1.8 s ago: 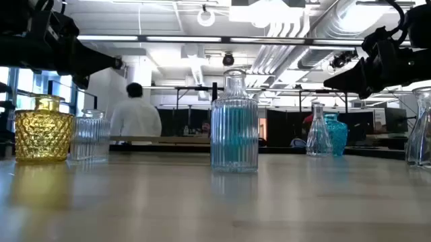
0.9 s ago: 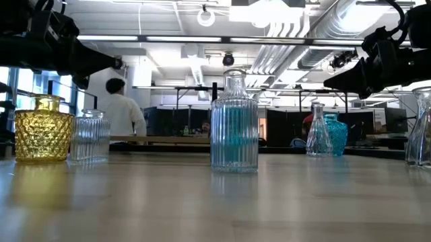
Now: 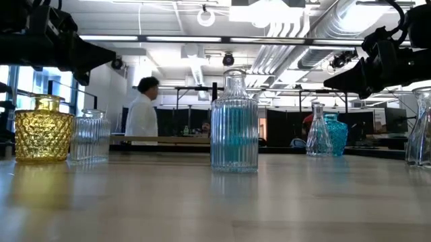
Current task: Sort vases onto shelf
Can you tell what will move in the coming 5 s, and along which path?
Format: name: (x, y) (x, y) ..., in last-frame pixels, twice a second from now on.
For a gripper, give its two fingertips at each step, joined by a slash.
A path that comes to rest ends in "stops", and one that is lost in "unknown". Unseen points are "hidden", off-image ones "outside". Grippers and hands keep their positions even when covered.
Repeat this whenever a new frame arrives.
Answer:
robot's left gripper: (116, 55)/(116, 55) (116, 53)/(116, 53) (133, 58)/(133, 58) (141, 51)/(141, 51) (132, 56)/(132, 56) (124, 61)/(124, 61) (113, 63)/(112, 61) (89, 75)/(83, 63) (60, 79)/(51, 66) (46, 99)/(35, 92) (63, 103)/(56, 96)

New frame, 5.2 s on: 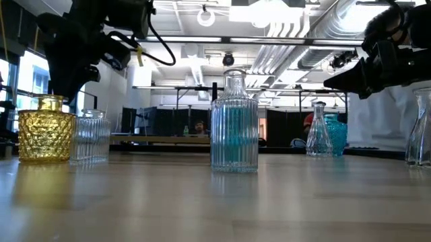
yellow textured glass vase: (46, 131) (46, 131) (44, 131) (41, 131) (35, 130) (39, 125) (51, 111) (99, 112) (146, 113) (193, 114) (192, 118)
robot's left gripper: (66, 103)/(58, 96) (64, 102)/(57, 96) (58, 101)/(51, 96) (59, 101)/(50, 95) (43, 108)/(35, 103) (38, 105)/(36, 104) (59, 84)/(57, 82) (98, 67)/(98, 66) (155, 78)/(156, 76) (186, 102)/(188, 101) (185, 108)/(187, 107)

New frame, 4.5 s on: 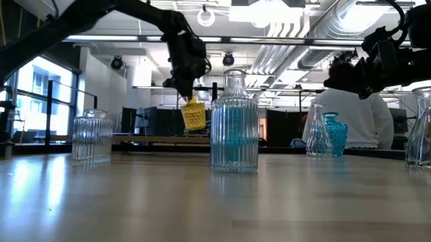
robot's left gripper: (186, 102)/(188, 101) (185, 108)/(187, 107) (184, 108)/(188, 106) (186, 99)/(190, 97) (186, 88)/(186, 88) (179, 112)/(179, 112) (184, 112)/(184, 112) (190, 111)/(190, 111) (197, 114)/(197, 114) (195, 113)/(195, 113) (200, 100)/(200, 100)

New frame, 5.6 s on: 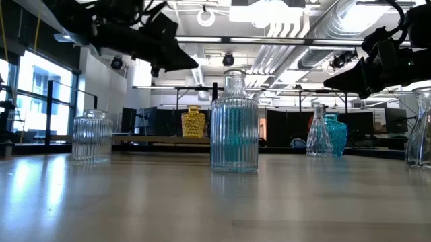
robot's left gripper: (198, 64)/(198, 64) (192, 64)/(192, 64) (191, 58)/(191, 58) (191, 57)/(191, 57) (193, 67)/(193, 67) (200, 69)/(200, 69) stops
robot's right gripper: (324, 85)/(324, 85) (324, 85)/(324, 85) (324, 85)/(324, 85) (324, 85)/(324, 85) (323, 80)/(323, 80) (325, 49)/(325, 49) (328, 56)/(328, 56) (319, 72)/(329, 77) (311, 95)/(327, 98) (308, 112)/(324, 113) (308, 114)/(311, 114)

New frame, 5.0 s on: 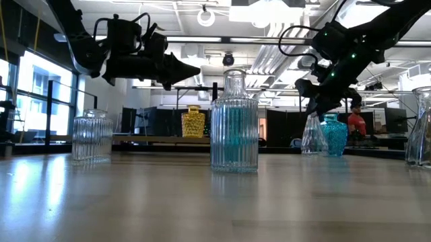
clear tapered glass vase: (314, 133) (286, 94) (241, 34) (184, 35) (167, 77) (158, 110) (156, 115) stops
robot's left gripper: (200, 72)/(200, 72) (190, 70)/(190, 70) (173, 64)/(173, 64) (163, 73)/(163, 73) (144, 68)/(144, 68) (143, 67)/(143, 67) (144, 66)/(144, 66) (144, 66)/(144, 66) (146, 65)/(146, 65) (147, 57)/(147, 57) (155, 55)/(155, 55)
robot's right gripper: (308, 114)/(311, 114) (280, 71)/(283, 72) (238, 8)/(240, 10) (178, 2)/(179, 4) (165, 55)/(167, 57) (155, 85)/(157, 86) (152, 92)/(154, 93) (154, 93)/(159, 94) (163, 68)/(170, 71) (177, 52)/(177, 52) (231, 32)/(231, 32)

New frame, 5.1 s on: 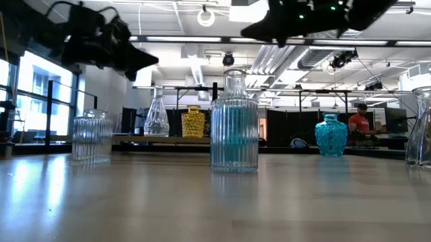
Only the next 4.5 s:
robot's left gripper: (160, 63)/(160, 63) (152, 98)/(152, 98) (157, 112)/(157, 112) (158, 109)/(158, 109) (158, 112)/(158, 112) (164, 116)/(164, 116) (162, 117)/(162, 117) (161, 114)/(161, 114) (148, 116)/(148, 116) (151, 114)/(151, 114)
robot's right gripper: (242, 33)/(242, 33) (255, 32)/(255, 32) (255, 37)/(255, 37) (255, 37)/(255, 37) (255, 37)/(255, 37) (255, 39)/(255, 39) stops

